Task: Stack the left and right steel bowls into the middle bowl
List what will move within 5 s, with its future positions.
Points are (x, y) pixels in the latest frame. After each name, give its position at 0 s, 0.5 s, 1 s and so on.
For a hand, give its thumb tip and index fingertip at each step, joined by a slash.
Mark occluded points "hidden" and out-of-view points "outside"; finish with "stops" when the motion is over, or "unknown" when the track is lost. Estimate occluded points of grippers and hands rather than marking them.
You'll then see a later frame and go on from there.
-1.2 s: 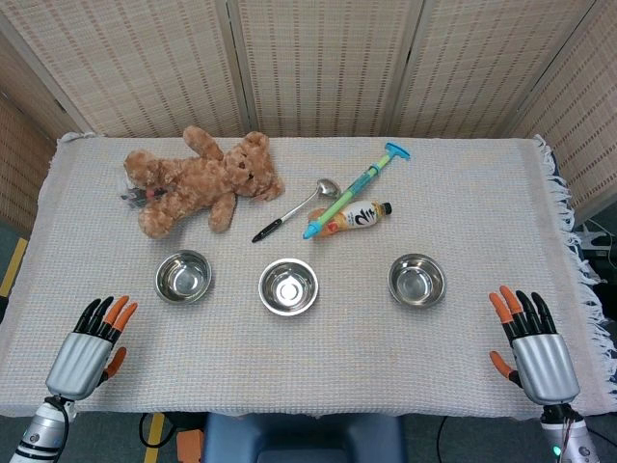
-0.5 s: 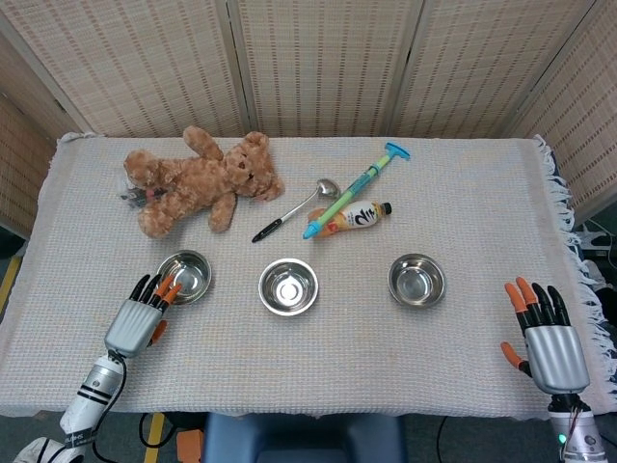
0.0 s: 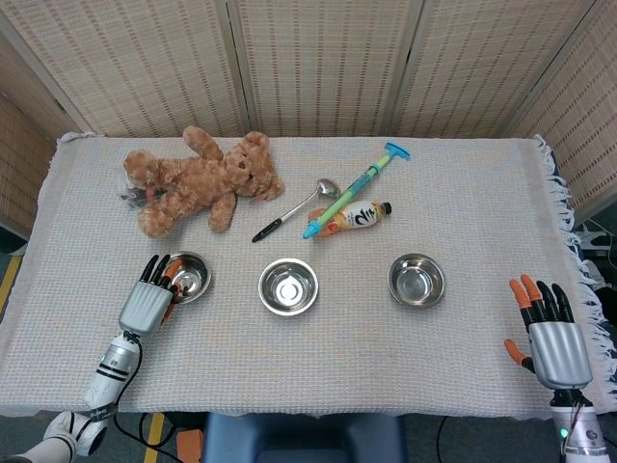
steel bowl: (183, 277) (219, 269) (276, 279) (291, 285) stops
steel bowl: (416, 281) (416, 281) (416, 281) (416, 281) (416, 281) (417, 277) (417, 273) (414, 274) (367, 275) (299, 277) (290, 283)
left robot hand: (173, 305)/(179, 261) (206, 297)/(216, 257) (260, 300)/(276, 267) (241, 310)/(263, 278) (174, 321)/(189, 281) (130, 327)/(138, 283) (122, 326)/(130, 282) (122, 326)/(129, 281) (120, 328)/(127, 282) (117, 329)/(123, 282) (115, 329)/(121, 282)
right robot hand: (506, 340)/(512, 281) (507, 341)/(514, 281) (515, 340)/(527, 278) (506, 340)/(512, 279) (462, 329)/(457, 279) (421, 312)/(411, 282) (422, 310)/(416, 285) (421, 307)/(415, 283) (375, 307)/(365, 283) (315, 306)/(295, 275) (310, 308)/(280, 265)

